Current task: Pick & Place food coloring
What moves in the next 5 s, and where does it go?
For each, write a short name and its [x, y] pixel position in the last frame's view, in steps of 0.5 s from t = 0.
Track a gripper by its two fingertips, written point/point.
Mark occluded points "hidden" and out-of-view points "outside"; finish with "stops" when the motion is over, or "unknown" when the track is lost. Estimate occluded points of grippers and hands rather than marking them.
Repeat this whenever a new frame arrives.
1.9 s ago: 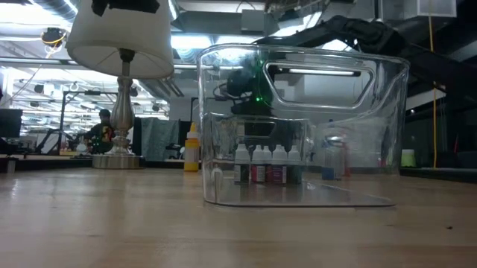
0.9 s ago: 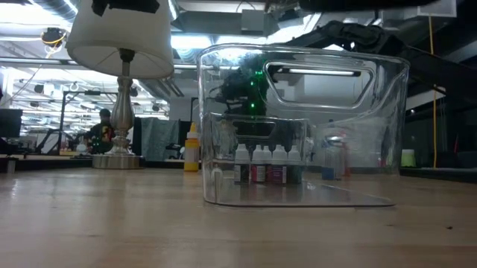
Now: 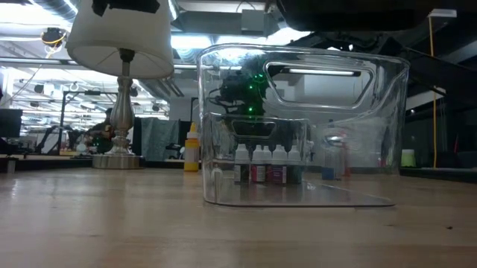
small green food coloring bottle: hidden hidden hidden [262, 73] hidden hidden [286, 54] [259, 109] [252, 148] [253, 161] [253, 164]
robot's right gripper: [244, 156]/[249, 155] [244, 155]/[246, 155] [244, 143]/[245, 143] [256, 90]/[256, 91] outside outside [289, 24]/[284, 29] [254, 89]/[251, 92] [251, 142]/[248, 142] [248, 146]/[245, 146] [250, 145]/[246, 145]

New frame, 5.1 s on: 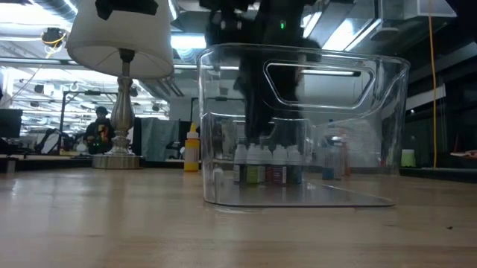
pink food coloring bottle: hidden hidden hidden hidden hidden hidden hidden [24, 19] [174, 2] [234, 11] [235, 54]
robot's left gripper: [158, 12]/[158, 8] outside outside outside outside outside outside outside outside outside outside
robot's right gripper: [251, 136]/[247, 137] [272, 56]/[270, 59] [342, 22]/[339, 26] [342, 17]/[340, 20] [343, 16]/[338, 21] [344, 15]/[338, 20] [344, 15]/[339, 21] [344, 15]/[339, 21] [344, 15]/[339, 21] [344, 16]/[339, 22] [348, 21]/[342, 26]

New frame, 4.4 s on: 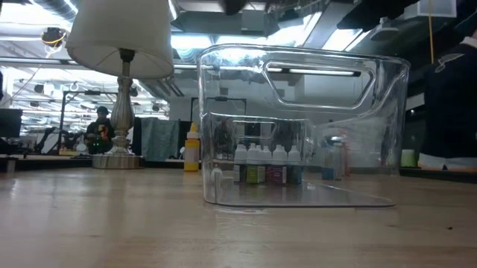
pink food coloring bottle: [233, 2] [235, 46] [236, 89] [237, 125] [234, 132] stops
robot's left gripper: outside outside [244, 56]/[243, 40] [228, 115]/[225, 105] [238, 95]/[236, 75] [226, 3]/outside [204, 42]/[213, 41] [210, 102]/[215, 105] [199, 125]/[202, 129] [183, 138]/[184, 142] [187, 141]/[188, 146]
robot's right gripper: [344, 16]/[339, 21] [348, 21]/[342, 26] [348, 22]/[343, 27] [349, 23]/[344, 28] [350, 23]/[344, 28] [350, 24]/[344, 29] [348, 24]/[342, 29] [348, 24]/[343, 30] [351, 35]/[347, 39] stops

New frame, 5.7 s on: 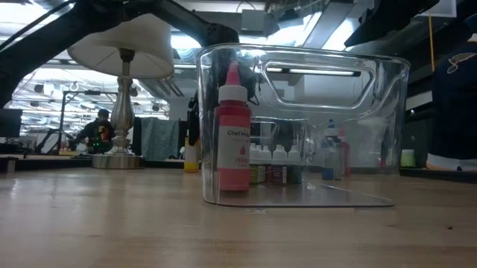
yellow food coloring bottle: [192, 149] [219, 65] [236, 5] [257, 21] [262, 67] [265, 103] [271, 125] [271, 135] [266, 140] [263, 141] [262, 141]
robot's left gripper: [190, 142]/[191, 144] [223, 71]/[226, 68] outside [228, 0]/outside [247, 56]/[249, 46] [256, 94]/[252, 91] [266, 111]/[258, 111] [271, 119]/[257, 120] [267, 106]/[252, 108] outside outside
robot's right gripper: [351, 36]/[346, 40] [351, 36]/[346, 40] [352, 35]/[347, 38] [355, 33]/[349, 37] [357, 35]/[350, 38] [357, 35]/[351, 38] [359, 37]/[352, 41] [359, 37]/[352, 41] [359, 37]/[352, 41] [359, 38]/[352, 42] [348, 48]/[340, 58]

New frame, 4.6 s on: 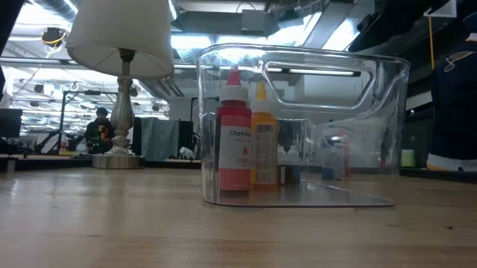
blue food coloring bottle: [330, 153] [330, 153] [330, 153] [330, 153] [331, 151] [349, 95] [343, 43] [314, 15] [313, 82] [315, 127] [315, 131]
robot's right gripper: [357, 40]/[351, 45] [346, 52]/[337, 62] [334, 117]/[331, 122] [329, 144]/[327, 146] [331, 146]/[330, 147] [339, 83]/[337, 87] [361, 22]/[357, 32] outside/[316, 7] [323, 67]/[312, 78] [323, 116]/[315, 122] [313, 119]/[308, 126]

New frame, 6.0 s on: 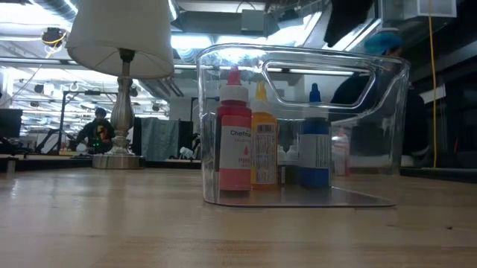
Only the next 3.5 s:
red food coloring bottle: [341, 154] [341, 154] [341, 154] [341, 154] [342, 135] [343, 87] [329, 35] [310, 5]
robot's right gripper: [326, 36]/[329, 41] [335, 80]/[343, 81] [335, 127]/[345, 127] [338, 145]/[347, 145] [340, 144]/[344, 145] [335, 74]/[335, 78] [342, 23]/[338, 32] outside

